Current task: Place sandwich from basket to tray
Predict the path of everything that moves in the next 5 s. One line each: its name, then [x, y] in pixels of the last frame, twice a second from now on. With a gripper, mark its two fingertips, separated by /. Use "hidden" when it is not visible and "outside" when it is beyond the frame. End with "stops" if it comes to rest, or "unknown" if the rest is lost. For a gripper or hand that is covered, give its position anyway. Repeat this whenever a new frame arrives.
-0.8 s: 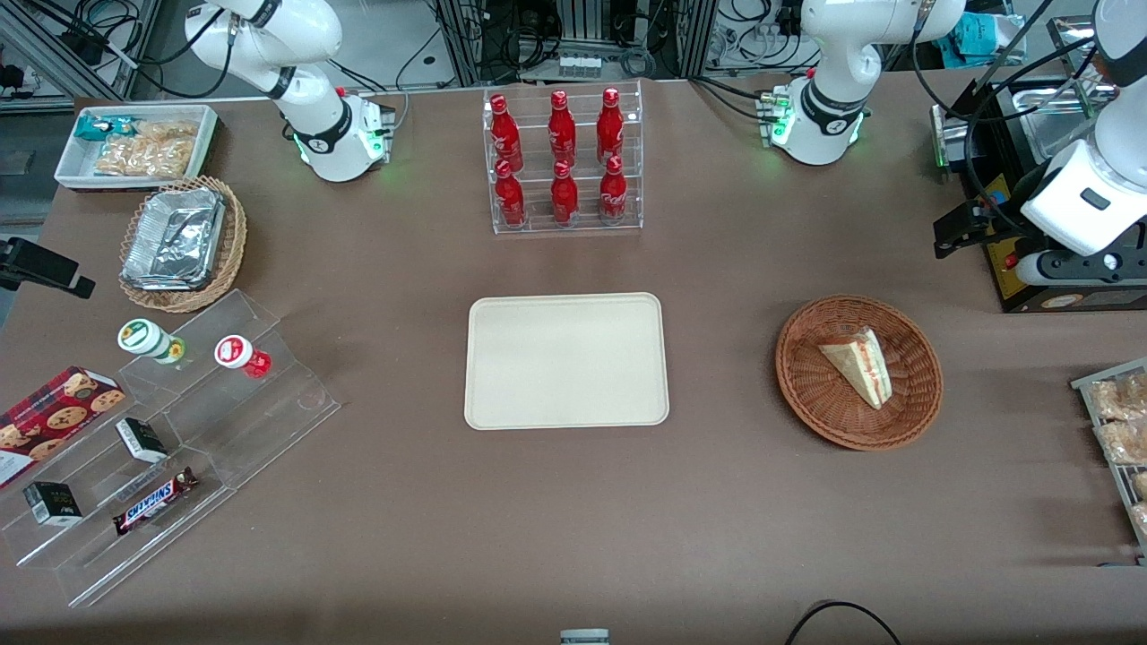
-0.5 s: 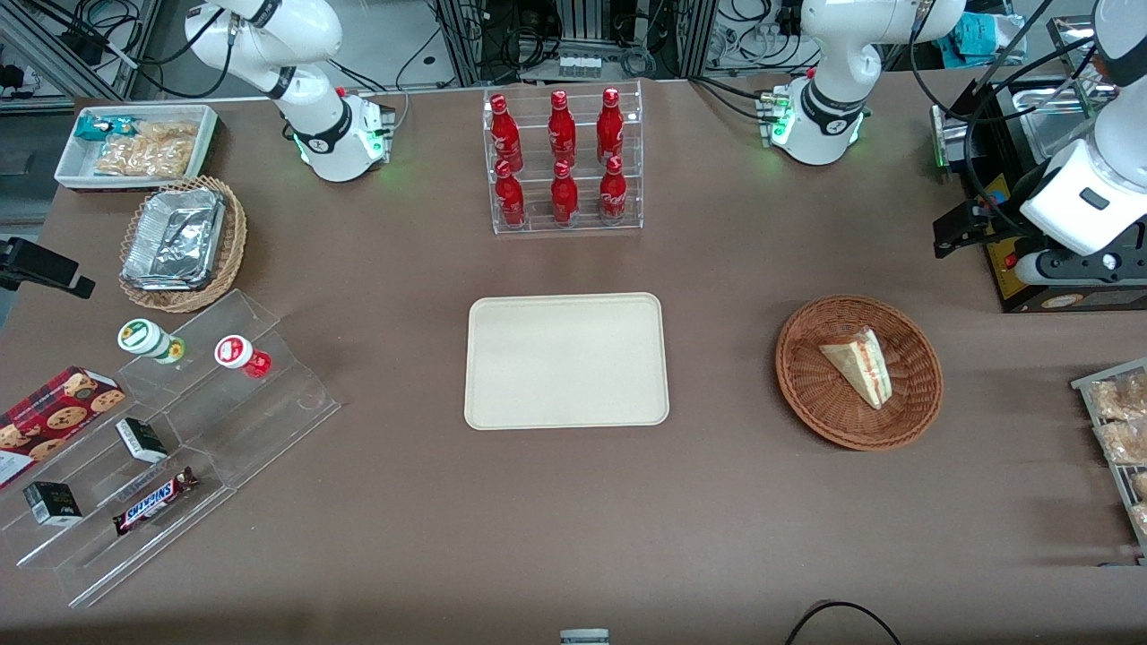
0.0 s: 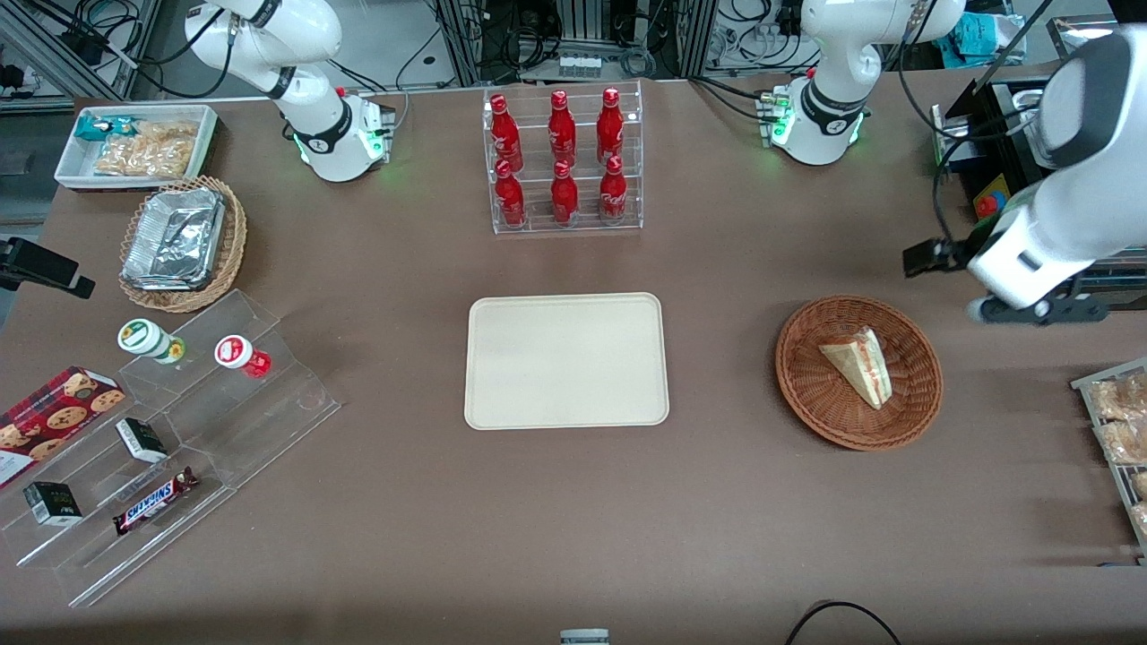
triangular sandwich: [862, 366] [862, 366] [862, 366] [862, 366] [862, 366] [860, 366] [782, 367] [697, 369] [611, 371] [578, 363] [565, 358]
gripper: [909, 272]/[976, 271] [861, 322]/[914, 320] [872, 345]/[912, 319] [866, 359]/[892, 322] [846, 370]/[870, 333] [843, 353]/[854, 340] [814, 336]/[822, 333] [708, 344]/[716, 343] [607, 345]/[615, 343] [568, 339]/[575, 337] [550, 337]/[573, 331]

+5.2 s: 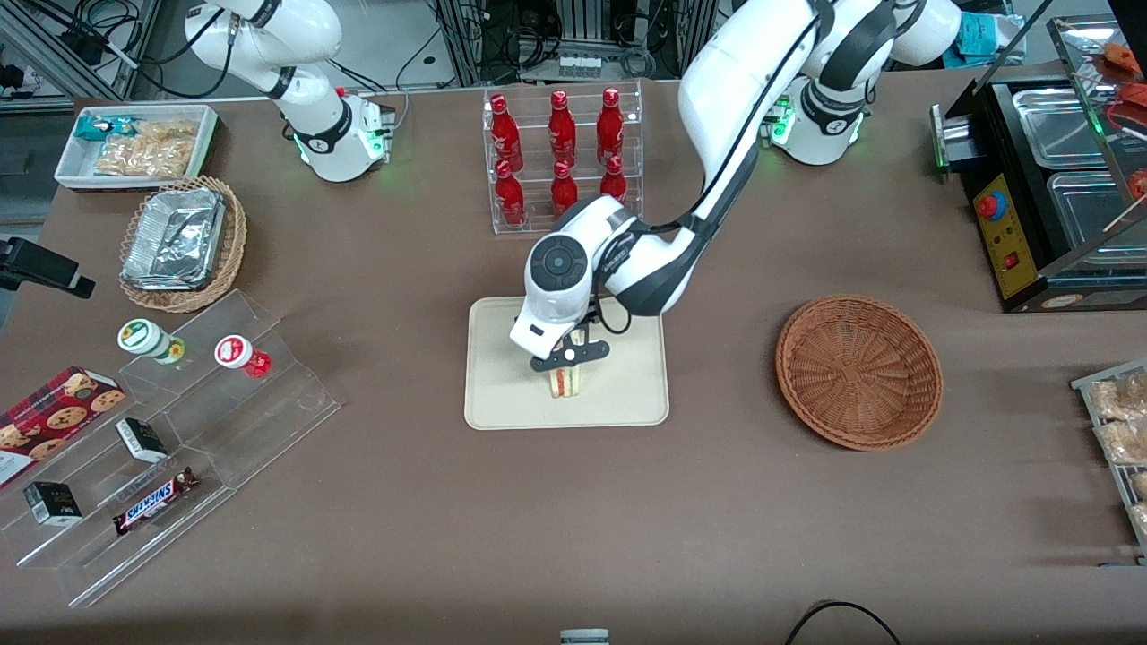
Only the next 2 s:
gripper: [539, 336]/[579, 327] [589, 336]/[639, 319] [687, 334]/[740, 319] [788, 295]/[847, 286] [881, 253]/[946, 250]

